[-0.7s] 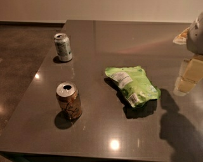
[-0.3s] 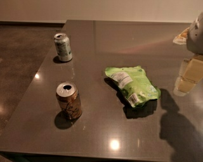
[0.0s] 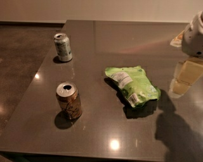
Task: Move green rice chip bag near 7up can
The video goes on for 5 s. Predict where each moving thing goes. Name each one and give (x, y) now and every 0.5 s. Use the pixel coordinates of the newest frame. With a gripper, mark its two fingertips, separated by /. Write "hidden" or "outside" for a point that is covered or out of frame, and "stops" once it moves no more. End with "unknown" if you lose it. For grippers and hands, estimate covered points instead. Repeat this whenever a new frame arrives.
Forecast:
green rice chip bag: (133, 85) (133, 85) (133, 85) (133, 85) (133, 85) (133, 85) (130, 80) (125, 74) (117, 67) (105, 60) (96, 59)
robot gripper: (173, 96)/(171, 44) (152, 101)/(157, 51) (136, 104)/(146, 59) (129, 103)/(141, 62) (127, 102)/(139, 65) (127, 103)/(139, 69) (126, 96)/(135, 73) (125, 86)/(129, 76) (117, 77)/(120, 72) (107, 70)/(110, 65) (99, 68)/(102, 64)

